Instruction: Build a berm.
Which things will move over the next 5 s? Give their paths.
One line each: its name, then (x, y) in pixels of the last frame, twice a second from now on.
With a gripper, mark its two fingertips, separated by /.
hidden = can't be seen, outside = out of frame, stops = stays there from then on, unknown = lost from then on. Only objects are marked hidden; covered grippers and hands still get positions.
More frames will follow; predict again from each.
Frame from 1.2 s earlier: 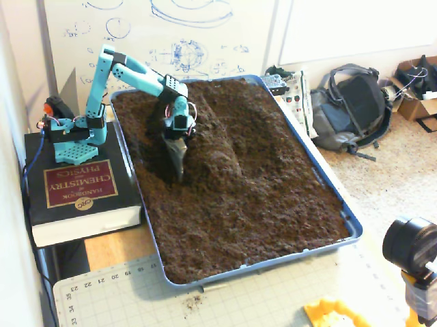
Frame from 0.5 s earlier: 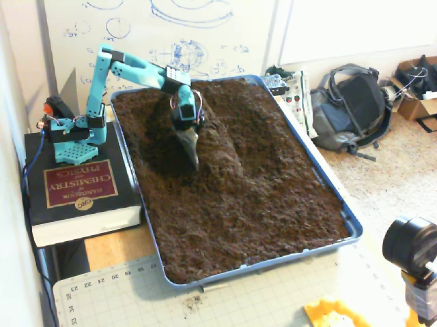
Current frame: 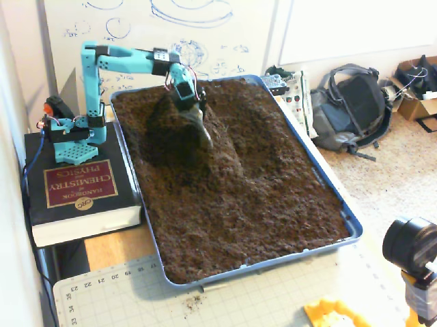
gripper with scoop blade: (208, 148)/(212, 146) (199, 136)/(201, 135) (169, 154)/(172, 152) (163, 157)/(166, 155) (172, 154)/(175, 152) (180, 148)/(183, 146) (193, 136)/(195, 134) (200, 115)/(203, 113) (177, 126)/(180, 125) (157, 140)/(160, 139) (156, 138)/(159, 137)

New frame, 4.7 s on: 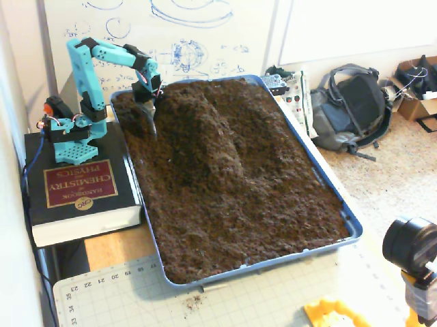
gripper with scoop blade: (154, 140)/(157, 138) (158, 138)/(160, 136) (164, 134)/(167, 133) (166, 134)/(169, 133) (181, 121)/(184, 119) (190, 117)/(193, 116) (201, 113)/(204, 111) (211, 112)/(214, 111) (177, 146)/(180, 144) (161, 162)/(164, 160) (155, 165)/(157, 163)

